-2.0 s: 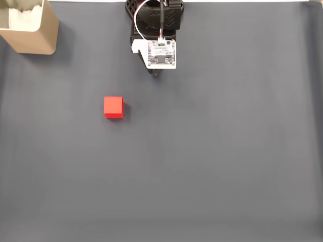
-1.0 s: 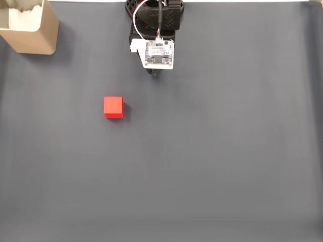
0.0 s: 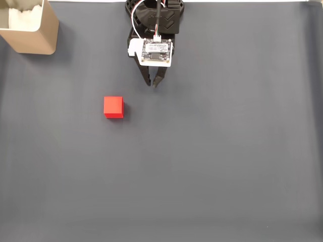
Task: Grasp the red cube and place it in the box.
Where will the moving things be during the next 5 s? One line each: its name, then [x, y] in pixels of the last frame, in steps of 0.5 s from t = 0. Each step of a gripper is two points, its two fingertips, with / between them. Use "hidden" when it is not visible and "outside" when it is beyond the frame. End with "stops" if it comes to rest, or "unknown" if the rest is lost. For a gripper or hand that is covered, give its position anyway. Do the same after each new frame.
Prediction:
gripper: [157, 87]/[157, 87] [162, 91]/[162, 91] [163, 81]/[163, 81] [132, 75]/[133, 74] [117, 75]/[117, 74] [104, 85]/[110, 75] [88, 91]/[99, 72] [91, 94]/[100, 72] [93, 100]/[101, 75] [92, 105]/[101, 80] [100, 109]/[108, 82]

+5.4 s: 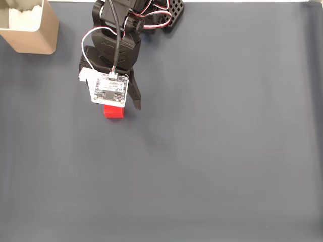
red cube: [114, 107] [114, 107] [114, 107] [114, 107] [114, 107] [113, 107] [113, 107] [113, 107] [110, 101] [99, 83] [76, 69]
gripper: [104, 110]/[112, 83] [105, 111]/[114, 84] [105, 112]/[114, 84] [105, 113]/[115, 86] [106, 114]/[116, 86] [107, 114]/[117, 86] [108, 116]/[113, 102] [109, 116]/[112, 106] [109, 110]/[113, 99] [93, 94]/[102, 84] [62, 79]/[76, 73]

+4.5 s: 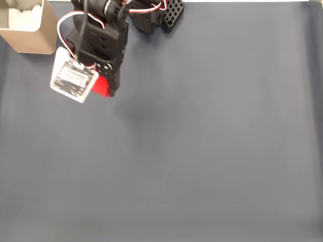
red cube: [99, 83] [76, 69] [35, 50] [23, 30] [11, 9] [4, 2] [2, 1] [2, 0] [8, 0] [7, 0] [22, 17]
gripper: [93, 94]/[102, 84] [62, 79]/[76, 73] [8, 64]/[26, 62] outside outside outside outside outside outside outside outside/[5, 22]

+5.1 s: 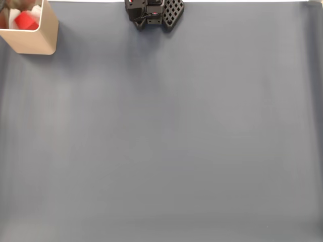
gripper: outside/[8, 23] outside/[12, 23] outside outside outside outside [65, 117]/[65, 117] [139, 111]/[139, 111] [163, 98]/[163, 98] [163, 94]/[163, 93] [166, 84]/[166, 84]

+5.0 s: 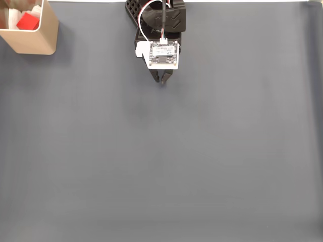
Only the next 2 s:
gripper: [166, 84]/[166, 84] [160, 77]/[160, 77] [159, 70]/[159, 70] stops

